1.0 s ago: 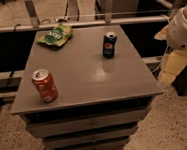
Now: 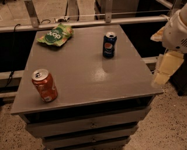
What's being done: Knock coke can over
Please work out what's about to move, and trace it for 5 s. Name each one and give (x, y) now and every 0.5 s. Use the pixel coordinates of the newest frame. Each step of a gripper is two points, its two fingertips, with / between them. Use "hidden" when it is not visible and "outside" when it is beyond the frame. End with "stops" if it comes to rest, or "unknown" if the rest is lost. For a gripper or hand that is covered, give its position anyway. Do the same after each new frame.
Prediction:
red coke can: (45, 86) (45, 86) (45, 86) (45, 86) (45, 86) (45, 86) (51, 82) (64, 74) (88, 57) (98, 53) (97, 56)
robot gripper: (155, 86)/(151, 38) (127, 87)/(127, 44) (98, 89)/(103, 50) (71, 91)/(81, 55) (47, 94)/(60, 58) (31, 98)/(44, 65) (33, 92)/(44, 67) (49, 79)/(59, 61) (75, 59)/(83, 45) (86, 56)/(93, 42) (85, 59)/(91, 45)

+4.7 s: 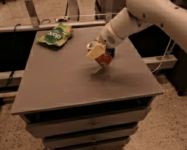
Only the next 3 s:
red coke can: (99, 53) (96, 57) (91, 59) (85, 61) (79, 63) (71, 65) (64, 67)
robot gripper: (88, 57)/(94, 43) (84, 60)/(90, 47) (79, 63)/(85, 48) (73, 65)/(80, 48) (75, 65)/(82, 45) (80, 64)/(89, 40) (85, 63)/(95, 35)

